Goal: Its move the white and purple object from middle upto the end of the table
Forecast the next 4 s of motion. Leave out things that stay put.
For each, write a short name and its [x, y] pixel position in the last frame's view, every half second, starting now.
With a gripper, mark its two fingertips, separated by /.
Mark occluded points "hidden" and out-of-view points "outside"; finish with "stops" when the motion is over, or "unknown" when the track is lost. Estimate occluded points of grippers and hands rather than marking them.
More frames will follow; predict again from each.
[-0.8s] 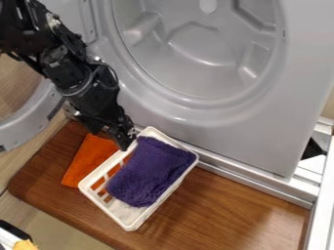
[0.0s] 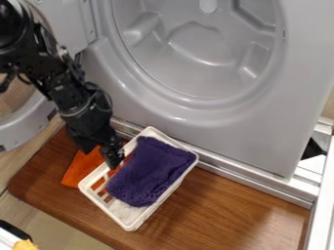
white plastic basket: [138, 178] [135, 175] [136, 176] [143, 177] [157, 182] [195, 195] [234, 212] [257, 221] [260, 222]
purple cloth: [149, 172] [147, 167] [148, 169] [155, 172] [169, 177] [208, 190] [246, 207] [269, 216] [272, 216]
black robot gripper: [113, 168]/[86, 153] [115, 180]/[99, 171] [116, 187]/[108, 183] [118, 185]/[112, 182] [130, 190]/[124, 187] [168, 207]/[161, 203] [203, 221]/[197, 217] [226, 228]/[219, 224] [230, 231]/[208, 223]

